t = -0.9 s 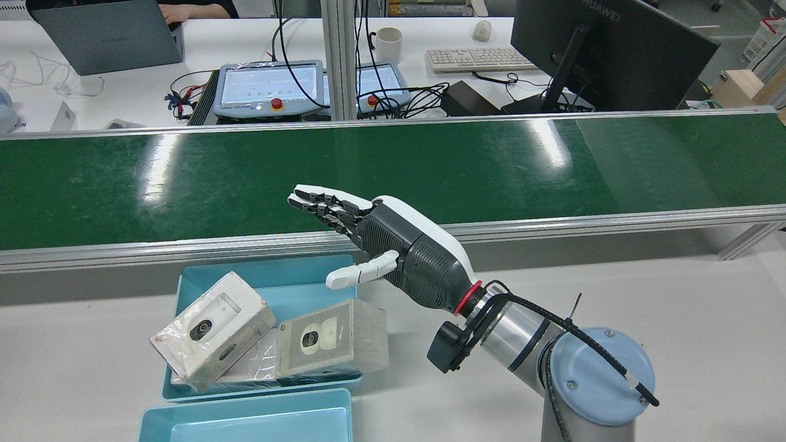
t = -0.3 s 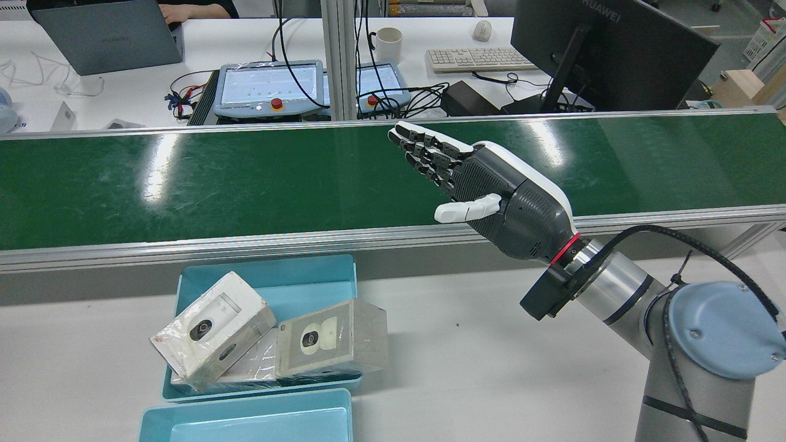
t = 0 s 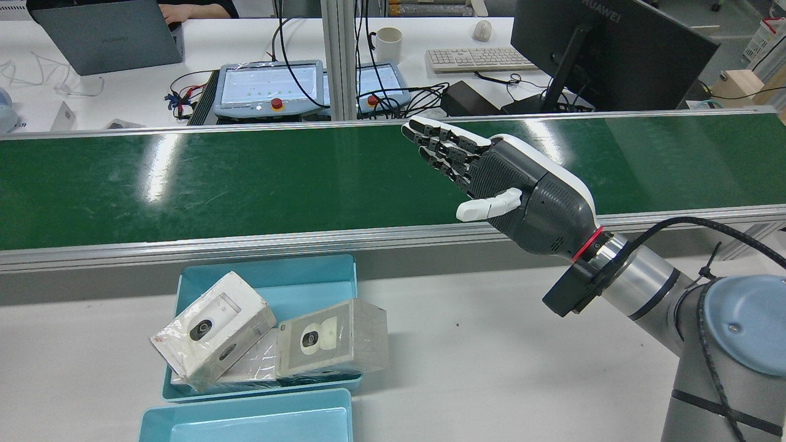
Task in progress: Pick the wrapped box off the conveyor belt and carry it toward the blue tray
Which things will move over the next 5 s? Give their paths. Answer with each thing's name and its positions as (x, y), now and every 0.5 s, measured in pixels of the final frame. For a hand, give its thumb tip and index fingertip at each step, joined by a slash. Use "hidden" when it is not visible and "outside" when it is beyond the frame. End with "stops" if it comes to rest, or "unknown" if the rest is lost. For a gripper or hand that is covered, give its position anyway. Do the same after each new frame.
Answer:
tall plastic-wrapped box: hidden hidden (1, 159) (4, 154) (7, 150) (16, 144) (29, 140) (42, 138) (58, 137) (77, 136) (86, 135)
white plastic-wrapped box: (214, 330) (214, 330) (214, 330) (218, 330) (221, 326) (228, 311) (240, 307) stops
five-fingered robot hand: (459, 214)/(403, 128) (463, 216)/(405, 130) (463, 221)/(399, 138) (461, 221)/(401, 140) (461, 220)/(402, 141) (465, 218)/(404, 138) (463, 216)/(403, 141) (462, 216)/(402, 140) (463, 210)/(403, 132) (467, 202)/(407, 126) (471, 201)/(412, 126)

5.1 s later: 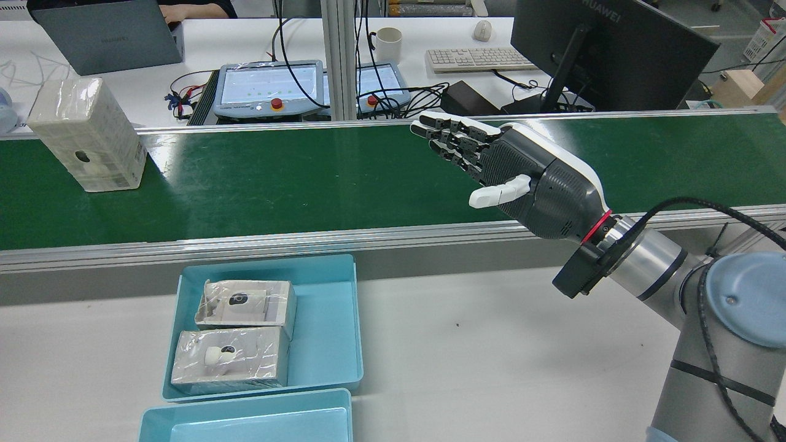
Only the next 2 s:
tall plastic-wrapped box: (87, 135) (116, 134) (140, 133) (154, 133) (179, 131)
five-fingered robot hand: (472, 201)/(413, 126) (481, 210)/(421, 131) (480, 207)/(417, 134) (480, 205)/(415, 134) (476, 214)/(407, 144)

